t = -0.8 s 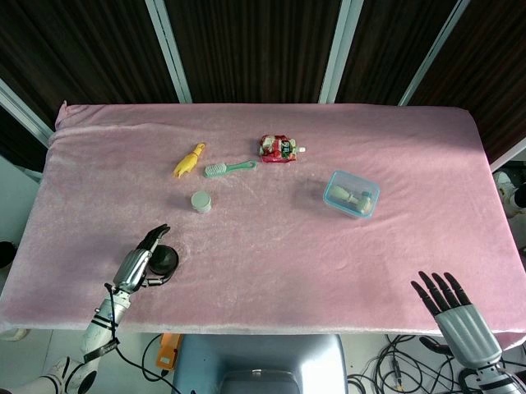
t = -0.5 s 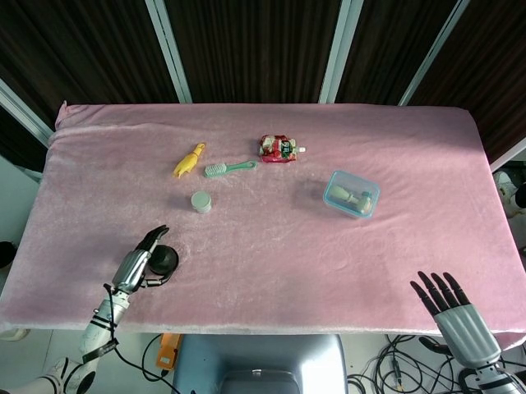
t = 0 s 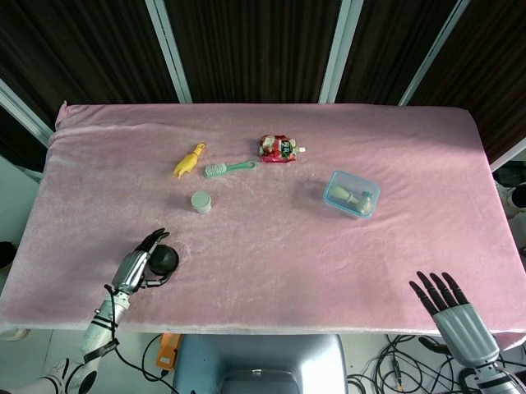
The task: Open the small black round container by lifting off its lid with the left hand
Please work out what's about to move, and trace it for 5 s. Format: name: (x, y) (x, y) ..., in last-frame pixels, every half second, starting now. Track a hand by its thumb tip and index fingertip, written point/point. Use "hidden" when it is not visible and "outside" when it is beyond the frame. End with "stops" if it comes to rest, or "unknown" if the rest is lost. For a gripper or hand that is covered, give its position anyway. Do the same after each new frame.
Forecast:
black cup-shaped container lid: (164, 260) (166, 263) (157, 255) (143, 249) (156, 257) (143, 248) (156, 256) (163, 259) stops
black round container base with dice: (164, 259) (168, 262) (159, 255) (140, 249) (160, 258) (142, 248) (159, 257) (166, 258) stops
left robot hand: (172, 274)/(169, 233) (174, 277)/(177, 243) (166, 268)/(170, 237) (152, 262)/(158, 234) (164, 272)/(168, 239) (152, 262)/(158, 233) (165, 271)/(169, 239) (171, 273)/(175, 241) (172, 273)/(177, 243) (168, 273)/(174, 239) (169, 273)/(174, 238)

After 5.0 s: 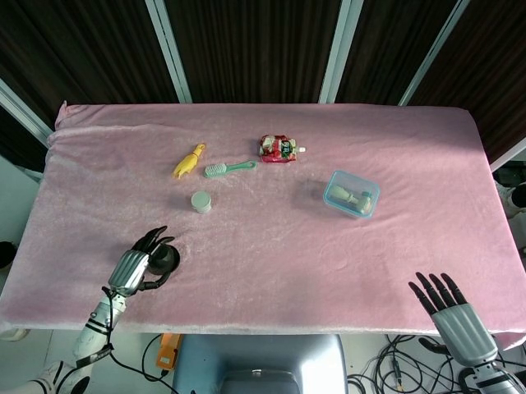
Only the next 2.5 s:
black cup-shaped container lid: (164, 259) (162, 259) (135, 260) (115, 262) (111, 264) (111, 264)
left robot hand: (169, 273)/(174, 238) (167, 274)/(178, 255) (143, 274)/(149, 247) (125, 274)/(127, 239) (108, 280)/(109, 245) (91, 286)/(94, 260)

